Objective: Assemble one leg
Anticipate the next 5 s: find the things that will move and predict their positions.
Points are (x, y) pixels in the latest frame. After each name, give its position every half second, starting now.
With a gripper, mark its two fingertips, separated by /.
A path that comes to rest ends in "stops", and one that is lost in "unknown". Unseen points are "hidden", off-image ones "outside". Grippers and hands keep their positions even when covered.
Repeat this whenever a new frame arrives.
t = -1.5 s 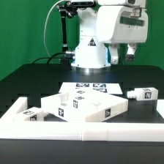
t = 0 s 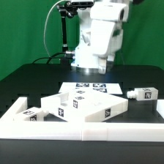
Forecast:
white square tabletop: (85, 105) (85, 105) (85, 105) (85, 105) (86, 105) (90, 106) (100, 109) (106, 110) (126, 112) (130, 113) (130, 113)
white table leg: (81, 102) (81, 102) (81, 102) (81, 102) (82, 102) (84, 107) (98, 111) (104, 113) (129, 116) (134, 117) (134, 117)
white table leg: (81, 96) (81, 96) (81, 96) (82, 96) (82, 96) (87, 102) (96, 106) (101, 107) (121, 111) (126, 111) (126, 111)
gripper: (103, 72)/(108, 67) (109, 79)/(114, 74) (106, 91)/(116, 84) (101, 99)/(111, 92) (102, 100)/(108, 95) (105, 98)/(106, 97) (108, 100)/(108, 99) (110, 101)/(110, 100) (126, 104)/(126, 103) (127, 104)/(126, 103) (128, 102)/(126, 95)

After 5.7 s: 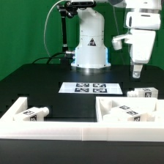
white table leg: (144, 94) (144, 94) (144, 94) (144, 94) (144, 94) (144, 94) (144, 94) (144, 94) (143, 91) (140, 85) (135, 66)
gripper: (137, 77)/(135, 72) (145, 78)/(139, 74) (159, 80)/(150, 75) (160, 79)/(152, 75) (147, 82)/(141, 75) (147, 86)/(141, 77) (150, 90)/(143, 79) (150, 97)/(143, 85) (148, 98)/(142, 88) (144, 89)/(141, 84) (136, 65)/(134, 59)

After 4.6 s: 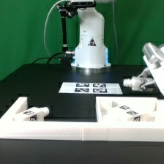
white table leg: (140, 84) (133, 62) (131, 62) (126, 59) (125, 57) (127, 56) (130, 59) (131, 63) (129, 65) (128, 65) (145, 59)
gripper: (142, 83)/(140, 77) (136, 66)/(133, 60) (132, 65)/(132, 59) (127, 62)/(128, 57) (125, 61)/(127, 56) (124, 60)/(128, 55) (126, 63)/(132, 58) (122, 67)/(128, 62) (121, 70)/(128, 66) (121, 69)/(130, 65) (136, 64)/(146, 60)

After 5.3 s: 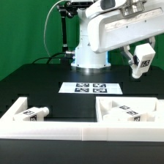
white table leg: (143, 60) (163, 54) (158, 64) (156, 77) (162, 82) (162, 89) (163, 95) (163, 98) stops
gripper: (137, 63)/(147, 60) outside (156, 64)/outside (145, 75)/(158, 73) (156, 82)/outside (161, 89)/outside (161, 97)/outside (159, 99)/outside stops

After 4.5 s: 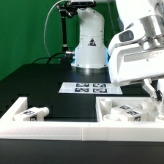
white table leg: (163, 99) (163, 99) (163, 100) (163, 104) stops
gripper: (160, 100)/outside (160, 100)/outside (160, 101)/outside (158, 105)/outside (154, 106)/outside (153, 87)/outside (158, 81)/outside (145, 74)/outside (149, 76)/outside (151, 85)/outside (150, 92)/outside

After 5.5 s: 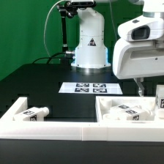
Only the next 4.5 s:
white table leg: (163, 105) (162, 105) (162, 104) (162, 103) (162, 103) stops
gripper: (147, 96)/outside (156, 95)/outside (157, 93)/outside (159, 92)/outside (152, 91)/outside (149, 93)/outside (150, 98)/outside (154, 96)/outside (158, 94)/outside (156, 93)/outside

